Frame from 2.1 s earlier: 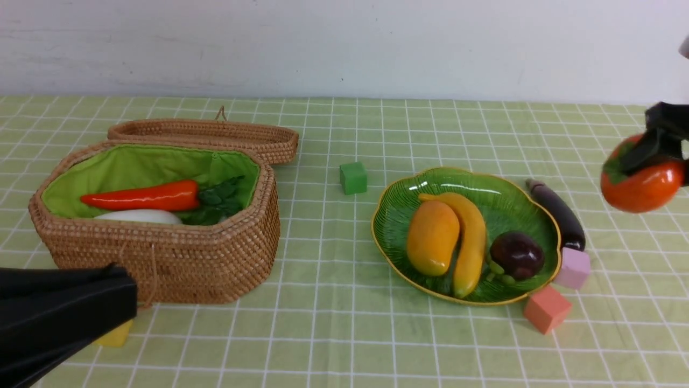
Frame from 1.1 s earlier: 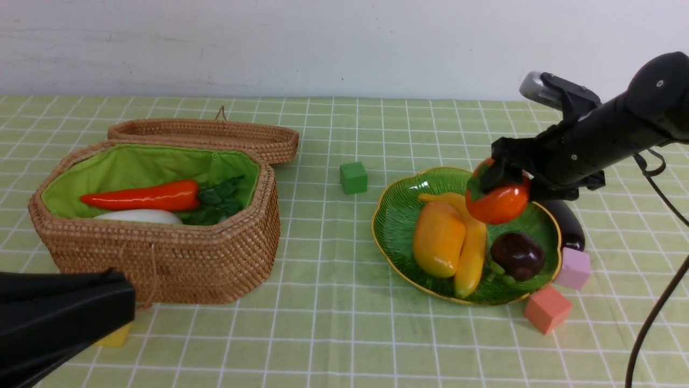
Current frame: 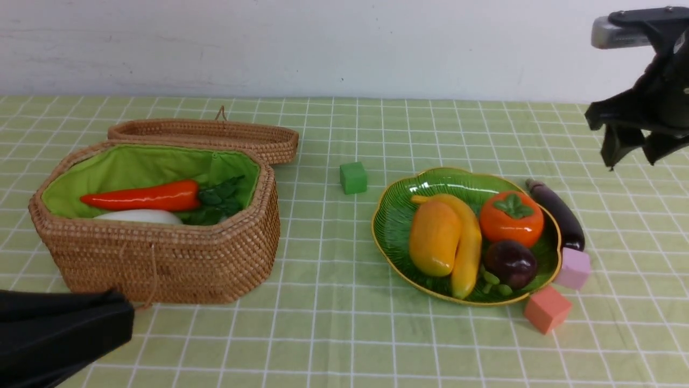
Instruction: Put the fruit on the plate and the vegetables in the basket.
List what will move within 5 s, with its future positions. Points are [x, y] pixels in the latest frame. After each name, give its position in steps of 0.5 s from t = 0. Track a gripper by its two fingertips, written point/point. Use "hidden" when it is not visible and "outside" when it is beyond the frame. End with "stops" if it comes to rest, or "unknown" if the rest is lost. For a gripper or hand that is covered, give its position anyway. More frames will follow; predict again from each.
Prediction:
purple eggplant: [559, 216] [559, 216] [559, 216] [561, 216] [580, 198] [427, 135] [207, 135] [167, 164] [175, 197] [178, 210] [178, 210]
robot's left gripper: [122, 313]/[122, 314] [116, 347]/[116, 347] [123, 362]/[123, 363] [123, 364]/[123, 364] [123, 363]/[123, 364] outside outside outside [27, 236]/[27, 236] outside [33, 385]/[34, 386]
robot's right gripper: [606, 159]/[647, 155] [573, 205]/[612, 211] [545, 193]/[580, 202] [539, 204]/[573, 214] [552, 201]/[576, 206] [422, 103]/[445, 99] [139, 124]/[165, 103] [125, 153]/[166, 114] [318, 146]/[331, 136] [555, 230]/[557, 229] outside

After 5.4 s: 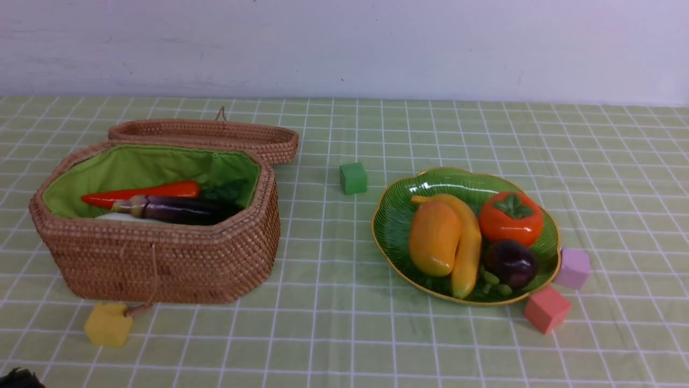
robot's left gripper: [33, 386]/[34, 387] [33, 385]/[35, 387] [32, 385]/outside [32, 384]/outside [27, 377]/[32, 383] [28, 361]/[28, 361] outside stops

